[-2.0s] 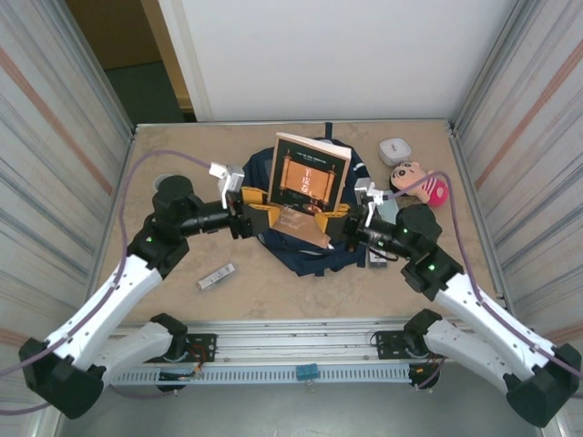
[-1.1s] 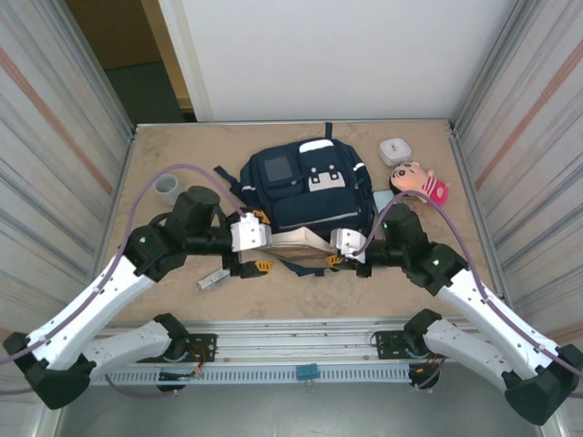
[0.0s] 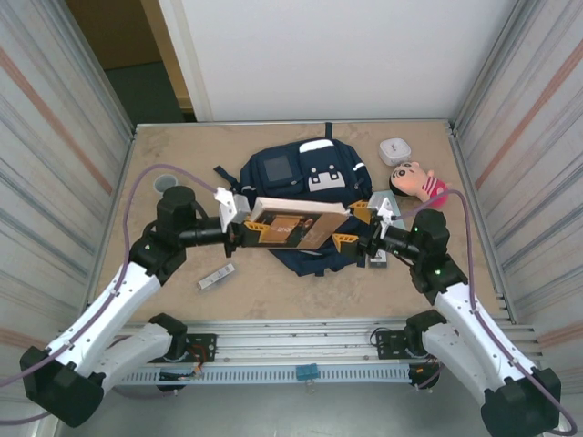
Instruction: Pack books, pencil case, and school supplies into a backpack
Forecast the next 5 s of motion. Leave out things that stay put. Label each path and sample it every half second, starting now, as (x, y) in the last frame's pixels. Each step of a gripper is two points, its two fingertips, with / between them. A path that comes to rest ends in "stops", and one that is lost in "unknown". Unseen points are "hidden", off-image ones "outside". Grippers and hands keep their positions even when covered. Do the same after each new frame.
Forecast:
black and orange book: (296, 223) (308, 214) (338, 208) (368, 203) (386, 200) (386, 202) (386, 203) (379, 215) (344, 228) (310, 216) (294, 201)
navy blue backpack: (307, 204) (307, 204) (307, 204) (307, 204) (304, 205) (296, 206) (288, 208) (285, 207) stops
robot's left gripper: (268, 222)/(269, 227) (276, 211)/(276, 215) (270, 195)/(280, 218) (309, 221)/(316, 251) (319, 216)/(328, 244) (319, 207)/(331, 232) (305, 226)/(305, 226) (295, 192)/(295, 192) (293, 177)/(293, 178) stops
robot's right gripper: (334, 231)/(349, 207) (330, 229)/(333, 210) (349, 208)/(351, 204) (382, 208)/(386, 209) (391, 215)/(394, 216) (389, 216)/(392, 218) (384, 218)/(388, 220) (396, 220)/(399, 222) (350, 234)/(352, 237) (315, 224)/(317, 226) (292, 202)/(294, 205)

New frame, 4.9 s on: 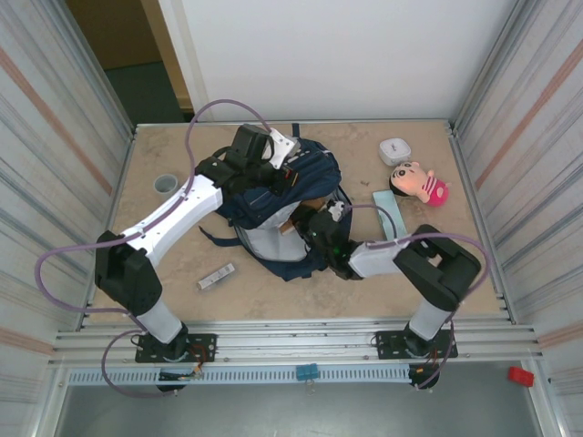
navy blue backpack: (282, 207) (282, 207) (281, 207) (281, 207) (283, 207) (285, 207) (285, 206) (286, 200) (287, 194) stops
robot's left gripper: (292, 174)/(293, 174) (292, 173)/(292, 173) (289, 171)/(290, 171) (288, 170)/(289, 171) (289, 194)/(299, 200) (240, 190)/(263, 193) (220, 217)/(242, 214) (215, 222)/(236, 220) (221, 231)/(240, 229) (230, 229)/(245, 227) (245, 214)/(246, 215)
robot's right gripper: (296, 206)/(298, 209) (290, 194)/(294, 204) (290, 201)/(298, 219) (294, 209)/(308, 223) (319, 216)/(340, 218) (273, 261)/(293, 232) (280, 263)/(283, 253) (298, 229)/(299, 227) (307, 219)/(308, 217) stops

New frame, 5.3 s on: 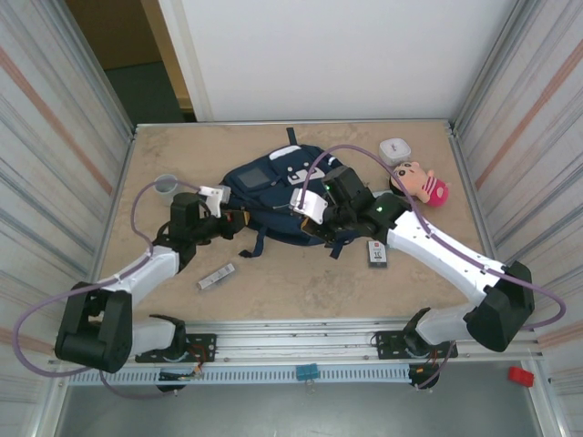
navy blue backpack: (289, 196) (284, 199) (279, 203) (273, 206) (267, 210) (264, 211) (266, 211) (272, 211) (272, 212) stops
robot's left gripper: (247, 214)/(247, 214) (261, 231)/(262, 232) (252, 244)/(252, 245) (263, 260)/(264, 260) (268, 254)/(281, 265) (248, 245)/(256, 269) (254, 254)/(254, 265) (285, 261)/(285, 262) (290, 260)/(290, 260) (290, 261)/(290, 262) (294, 263)/(294, 264)
robot's right gripper: (303, 221)/(304, 218) (284, 223)/(285, 220) (315, 213)/(336, 216) (313, 229)/(325, 236) (312, 218)/(326, 225) (312, 205)/(329, 206) (302, 221)/(318, 219) (309, 231)/(325, 226) (293, 257)/(305, 244) (291, 252)/(298, 242) (310, 241)/(314, 237)

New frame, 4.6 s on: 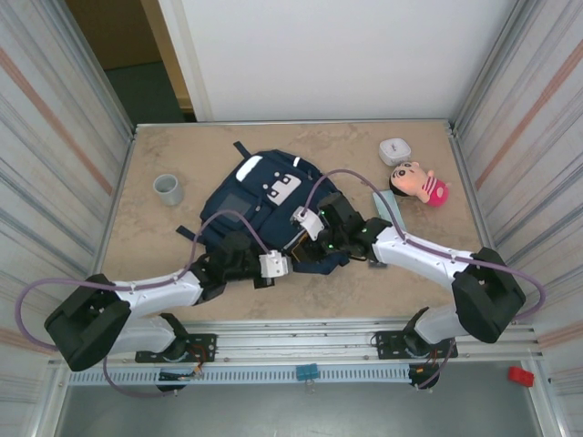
robot's right gripper: (294, 249)/(298, 243) (304, 247)/(314, 238) (288, 253)/(298, 244) (334, 228)/(344, 225) (312, 242)/(329, 236) (309, 241)/(325, 236) (310, 247)/(326, 241) (302, 264)/(315, 255) (309, 260)/(313, 258) (320, 253)/(323, 252) (320, 257)/(321, 257)

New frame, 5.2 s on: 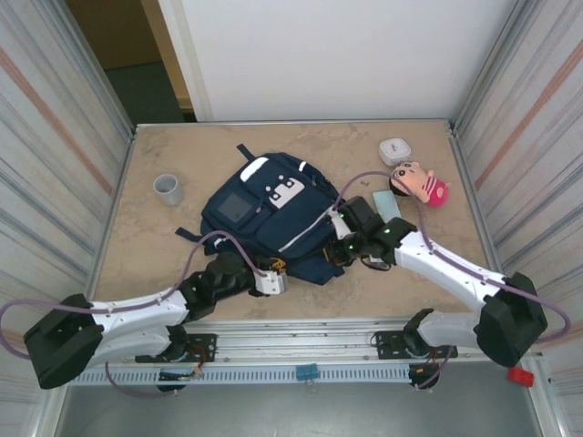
navy blue backpack: (277, 218) (276, 220) (277, 223) (283, 225) (295, 224) (297, 224) (297, 224) (297, 224) (292, 223) (292, 223) (287, 221)
robot's left gripper: (284, 264)/(284, 264) (271, 240)/(284, 256) (253, 246)/(273, 252) (255, 240)/(273, 241) (262, 226)/(279, 223) (247, 243)/(261, 234) (252, 277)/(264, 268) (264, 270)/(265, 270) (256, 263)/(256, 263) (255, 262)/(256, 262) (242, 250)/(243, 250)
robot's right gripper: (330, 250)/(330, 250) (338, 256)/(339, 256) (317, 277)/(317, 277) (301, 286)/(301, 285) (288, 286)/(288, 286) (282, 284)/(282, 284) (281, 284)/(281, 284) (284, 284)/(285, 284) (318, 271)/(319, 271) (315, 277)/(320, 275) (324, 264)/(324, 264)

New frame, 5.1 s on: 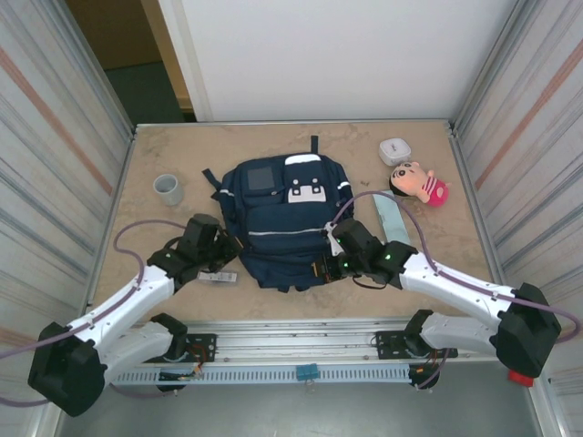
navy blue backpack: (285, 220) (285, 221) (285, 221) (283, 222) (281, 224) stops
robot's left gripper: (237, 246)/(237, 245) (255, 231)/(274, 241) (292, 258)/(296, 270) (283, 256)/(283, 256) (269, 249)/(277, 270) (302, 242)/(307, 251) (300, 253)/(300, 254) (290, 240)/(297, 262) (263, 242)/(267, 271) (284, 238)/(285, 269) (288, 249)/(288, 249)
robot's right gripper: (317, 265)/(317, 265) (316, 265)/(316, 265) (313, 264)/(313, 264) (335, 242)/(336, 242) (337, 233)/(338, 233) (330, 241)/(330, 241) (345, 226)/(346, 226) (344, 206)/(356, 209) (325, 223)/(338, 222) stops

